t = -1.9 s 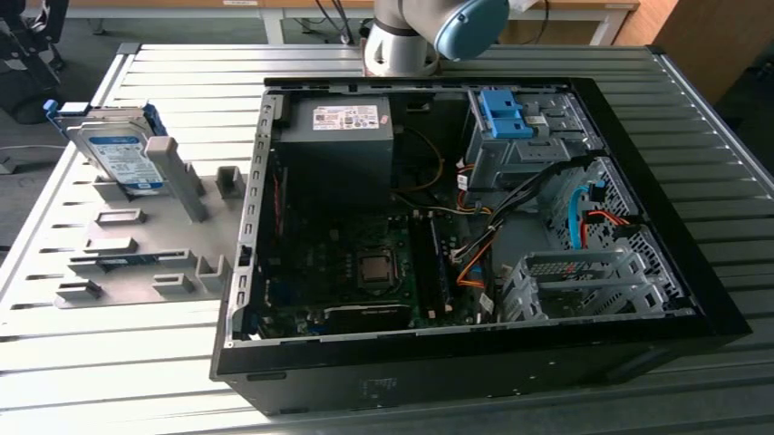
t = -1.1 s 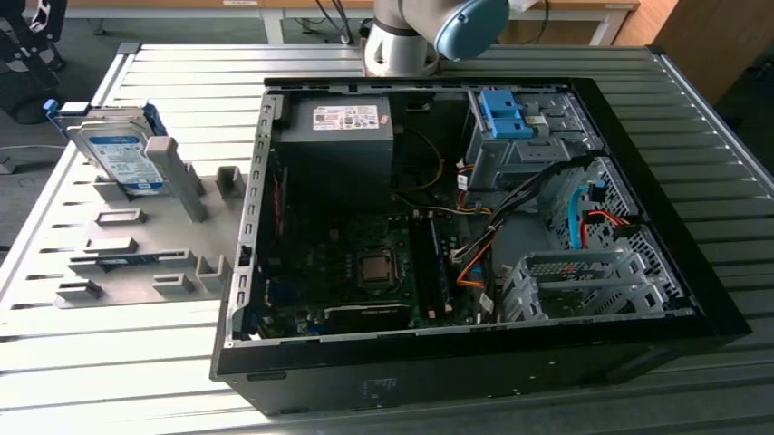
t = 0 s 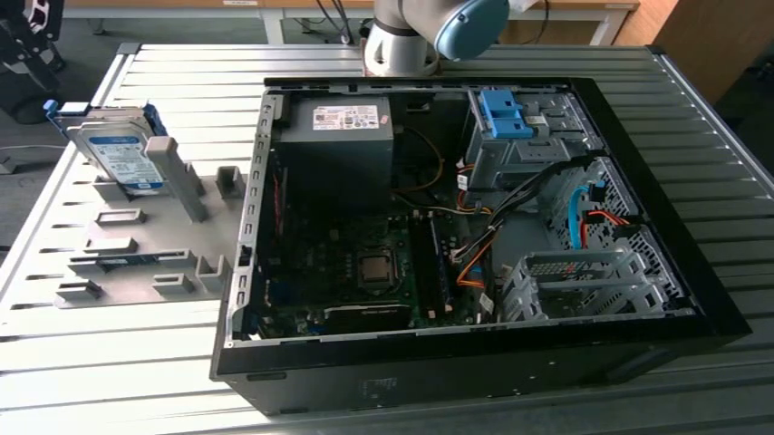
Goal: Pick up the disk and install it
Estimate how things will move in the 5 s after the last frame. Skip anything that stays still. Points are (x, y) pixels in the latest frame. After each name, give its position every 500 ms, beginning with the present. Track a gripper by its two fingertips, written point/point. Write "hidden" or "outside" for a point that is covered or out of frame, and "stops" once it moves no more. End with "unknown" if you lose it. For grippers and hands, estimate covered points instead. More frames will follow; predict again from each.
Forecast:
gripper: (54, 86)/(53, 86) (53, 87)/(53, 87) (53, 88)/(52, 88) (53, 89)/(52, 90) (52, 90)/(52, 91) (52, 91)/(52, 92) (56, 87)/(56, 87) (58, 87)/(58, 87) (62, 84)/(55, 93) (67, 81)/(52, 100) (67, 84)/(48, 109)

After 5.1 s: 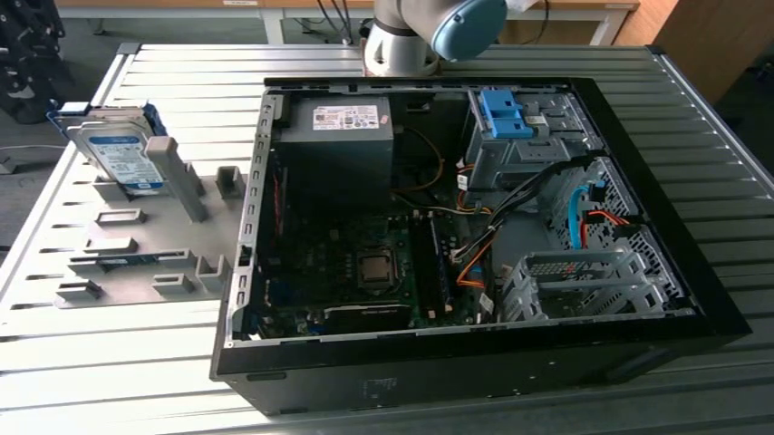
gripper: (67, 86)/(48, 111) (71, 91)/(53, 116) (75, 96)/(59, 121) (77, 100)/(63, 125) (83, 104)/(69, 128) (87, 110)/(73, 134) (91, 115)/(78, 139) (93, 114)/(80, 138) (94, 119)/(81, 143) stops

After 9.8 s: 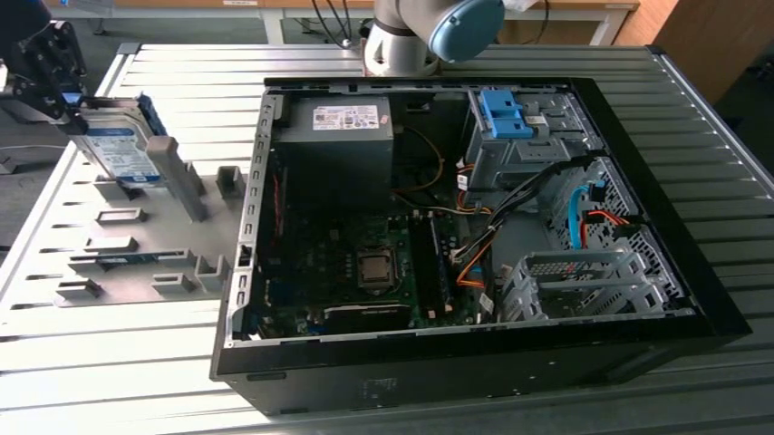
hard disk in blue caddy: (120, 144) (118, 140) (116, 137) (114, 133) (111, 128) (107, 123) (104, 119) (102, 115) stops
gripper: (88, 118)/(80, 134) (85, 114)/(77, 130) (82, 110)/(74, 126) (79, 105)/(70, 121) (75, 100)/(66, 116) (72, 96)/(63, 111) (68, 90)/(58, 105) (64, 84)/(54, 99) (60, 79)/(50, 94) stops

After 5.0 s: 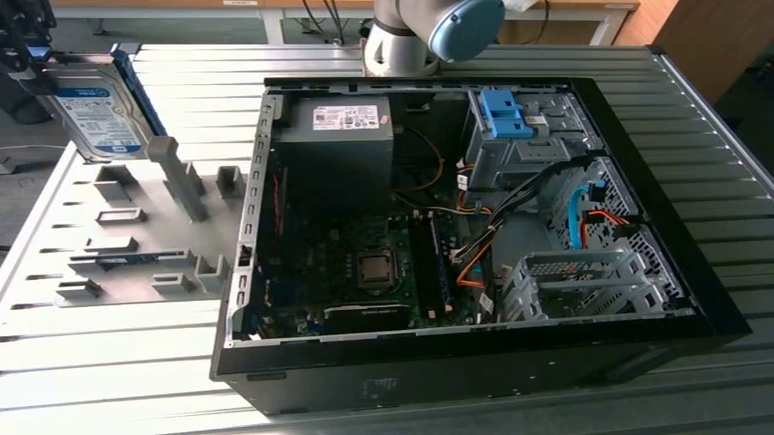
hard disk in blue caddy: (99, 110) (97, 105) (94, 101) (91, 96) (87, 88) (82, 79) (77, 73) (73, 64) (68, 55) (63, 46) (57, 37)
gripper: (60, 78)/(50, 94) (59, 77)/(48, 92) (55, 72)/(45, 87) (50, 64)/(38, 79) (43, 55)/(32, 70) (37, 46)/(25, 61) (31, 37)/(18, 52) (24, 27)/(11, 42) (17, 17)/(3, 32) (9, 6)/outside outside

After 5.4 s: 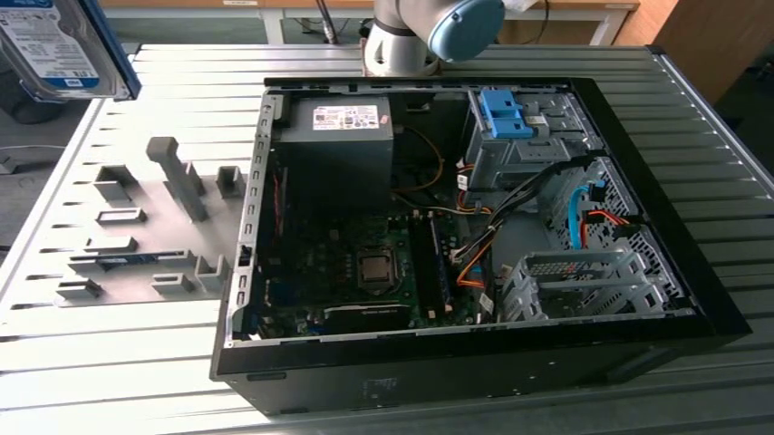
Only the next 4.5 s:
hard disk in blue caddy: (54, 31) (50, 22) (46, 15) (43, 11) stops

